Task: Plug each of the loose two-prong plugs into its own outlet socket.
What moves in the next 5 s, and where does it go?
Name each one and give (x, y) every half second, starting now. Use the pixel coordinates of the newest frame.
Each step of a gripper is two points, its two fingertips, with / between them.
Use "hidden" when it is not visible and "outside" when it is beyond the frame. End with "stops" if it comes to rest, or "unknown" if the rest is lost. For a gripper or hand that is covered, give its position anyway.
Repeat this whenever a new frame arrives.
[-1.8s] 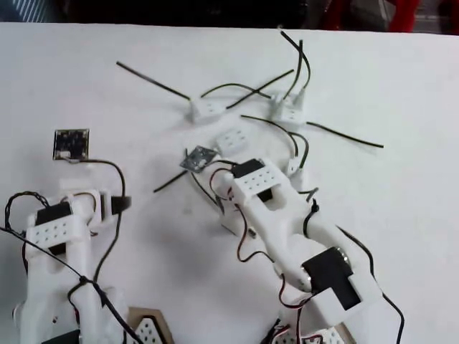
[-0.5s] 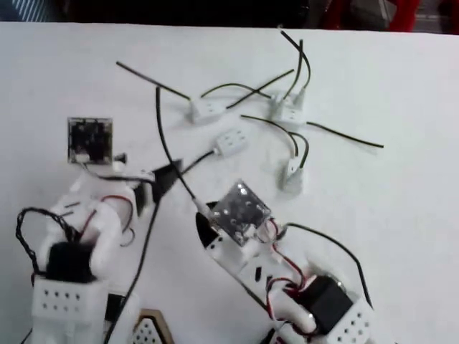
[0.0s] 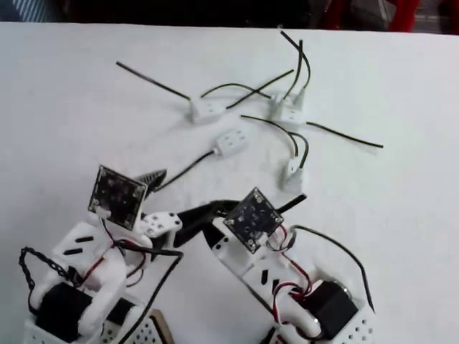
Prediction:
white plug with black cord: (219, 221) (273, 162) (292, 153) (293, 153) (293, 153) (291, 153) (279, 156) (270, 159) (264, 163) (246, 174) hidden
white outlet socket with black cord: (231, 143) (231, 143) (231, 143) (231, 143) (230, 142) (228, 142) hidden hidden (199, 184) stops
left gripper: (166, 170)/(219, 204) (155, 159)/(207, 177) (184, 138)/(218, 153) (206, 132)/(231, 150) (217, 136)/(235, 156) (210, 141)/(224, 159) (200, 153)/(217, 172) (196, 161)/(222, 179) (185, 170)/(221, 185) (155, 173)/(197, 178) (129, 174)/(175, 174)
right gripper: (204, 224)/(215, 214) (263, 158)/(276, 157) (285, 148)/(298, 149) (286, 147)/(299, 148) (286, 147)/(299, 148) (284, 148)/(296, 149) (272, 152)/(284, 151) (263, 155)/(275, 154) (256, 159)/(269, 157) (231, 174)/(243, 170) (206, 183)/(216, 176)

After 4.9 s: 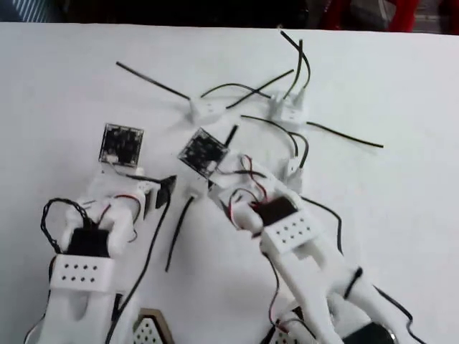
white outlet socket with black cord: (199, 184) (199, 184) (199, 184) (200, 184) (201, 183) (200, 183) (200, 181) (204, 179) (208, 187) (240, 159) (257, 149)
left gripper: (131, 175)/(176, 175) (124, 172)/(171, 173) (120, 170)/(168, 171) stops
right gripper: (207, 183)/(217, 176) (203, 183)/(213, 176) (201, 183)/(211, 176) (202, 182)/(212, 175) (202, 181)/(212, 174) (202, 181)/(212, 174) (202, 179)/(212, 172) (205, 176)/(215, 169) (210, 183)/(221, 176) (244, 156)/(255, 150) (261, 145)/(274, 141)

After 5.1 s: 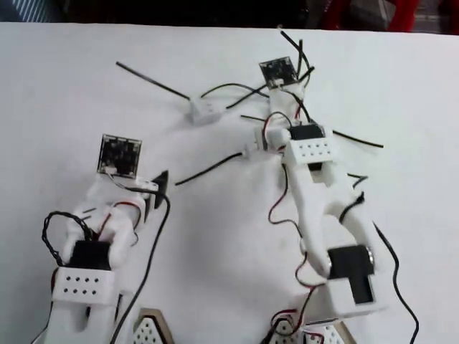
left gripper: (122, 168)/(169, 170) (123, 166)/(169, 168) (133, 161)/(176, 167) (145, 162)/(182, 170) (148, 163)/(184, 172) (142, 188)/(174, 194) (135, 219)/(161, 222) (133, 226)/(158, 227) stops
right gripper: (263, 145)/(276, 140) (258, 164)/(275, 158) (257, 181)/(268, 179) (260, 180)/(271, 177) (262, 177)/(268, 176) (259, 176)/(264, 175) (256, 176)/(260, 175) (255, 176)/(260, 175) (255, 176)/(260, 175) (252, 176)/(257, 174) (263, 211)/(268, 209)

